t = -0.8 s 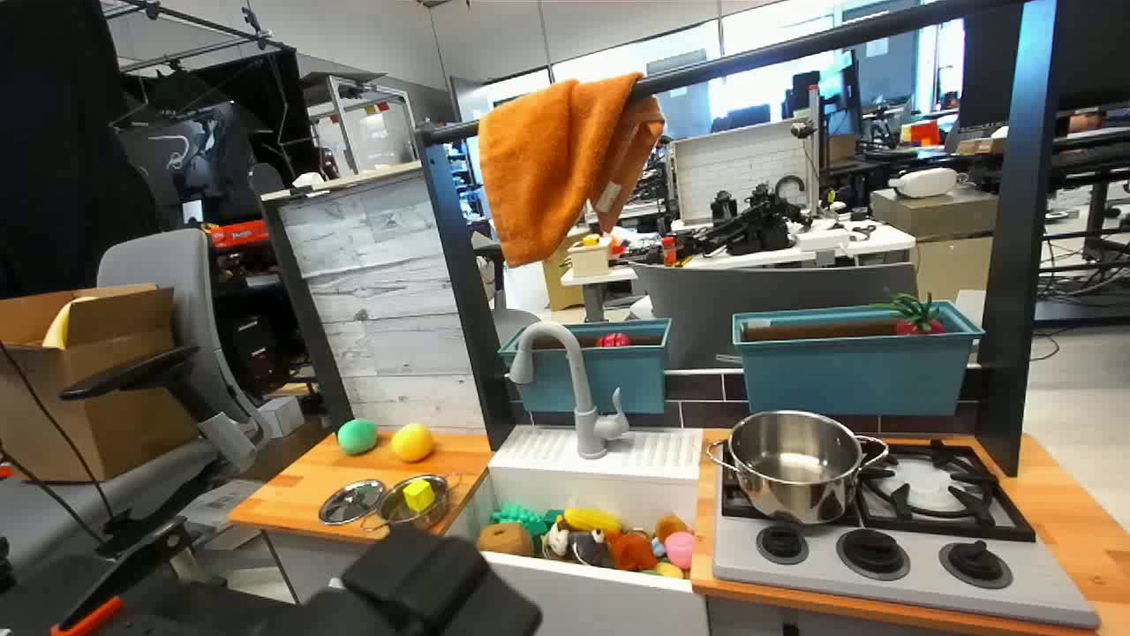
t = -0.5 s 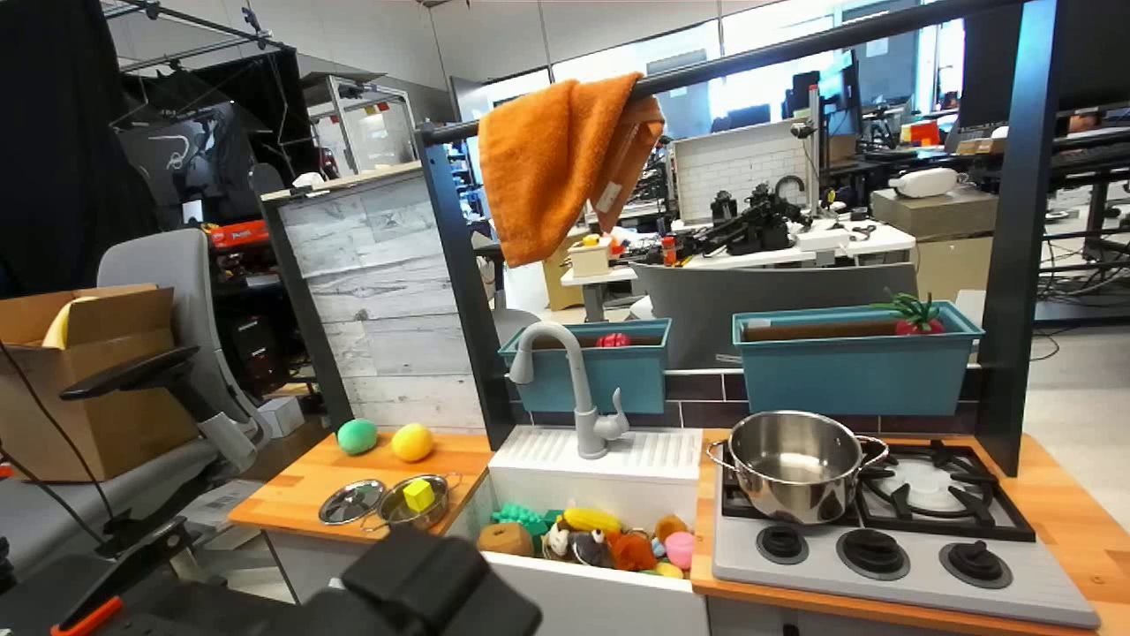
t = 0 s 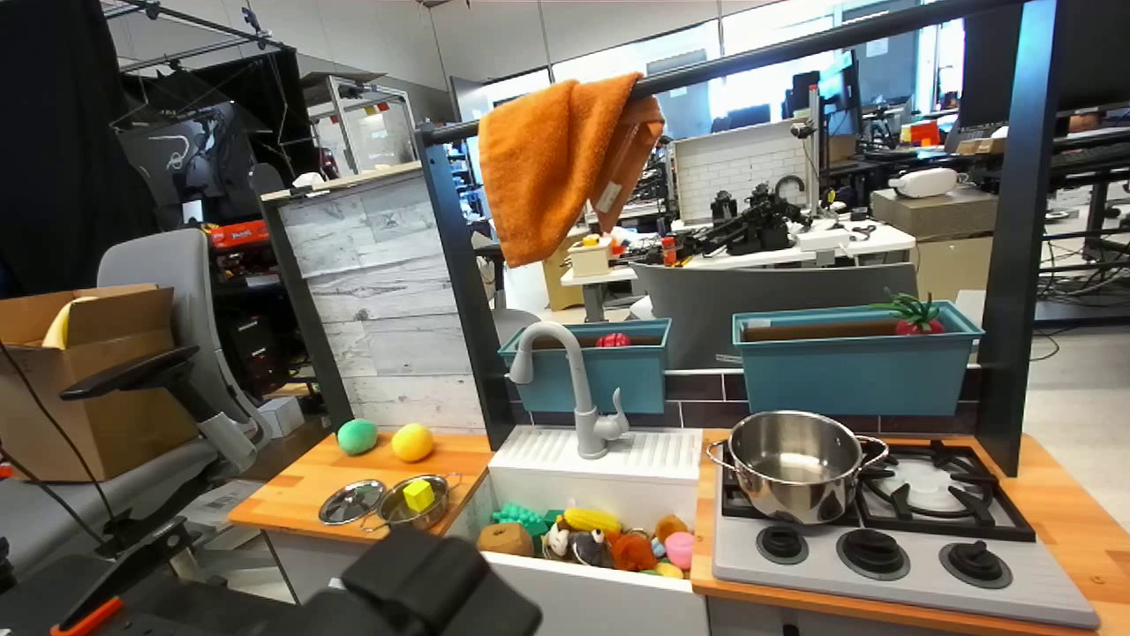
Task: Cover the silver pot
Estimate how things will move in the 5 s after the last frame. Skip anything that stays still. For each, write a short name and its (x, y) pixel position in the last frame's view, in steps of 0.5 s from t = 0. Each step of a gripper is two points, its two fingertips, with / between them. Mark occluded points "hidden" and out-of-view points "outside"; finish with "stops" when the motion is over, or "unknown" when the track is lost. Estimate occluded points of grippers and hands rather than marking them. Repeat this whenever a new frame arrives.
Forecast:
small silver pot lid: (351, 502) (351, 502) (351, 502) (351, 502) (351, 502) (351, 502) (351, 502) (356, 496) (369, 486) (380, 481) (365, 476)
gripper: outside outside (254, 204)/(146, 242) (266, 336)/(189, 367) (378, 385)/(315, 415) (396, 457)/(337, 482) (390, 466)/(338, 494) (391, 471)/(342, 501) (387, 475)/(364, 490) (390, 472)/(378, 480) (385, 466)/(373, 473)

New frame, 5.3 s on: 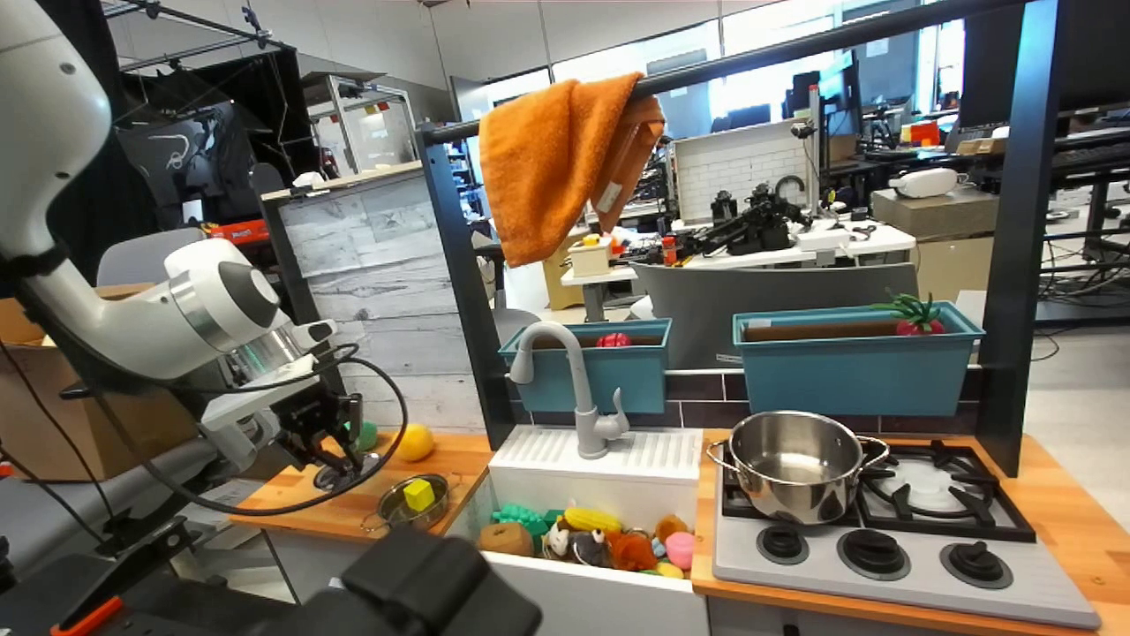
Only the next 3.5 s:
small silver pot lid: (348, 472) (372, 436) (392, 416) (402, 440) (414, 466) (416, 484) stops
gripper: (361, 462)/(348, 469) (369, 430)/(355, 436) (405, 402)/(393, 408) (414, 432)/(402, 437) (425, 460)/(413, 466) (427, 487)/(417, 492) (433, 480)/(416, 489) (443, 467)/(404, 488)

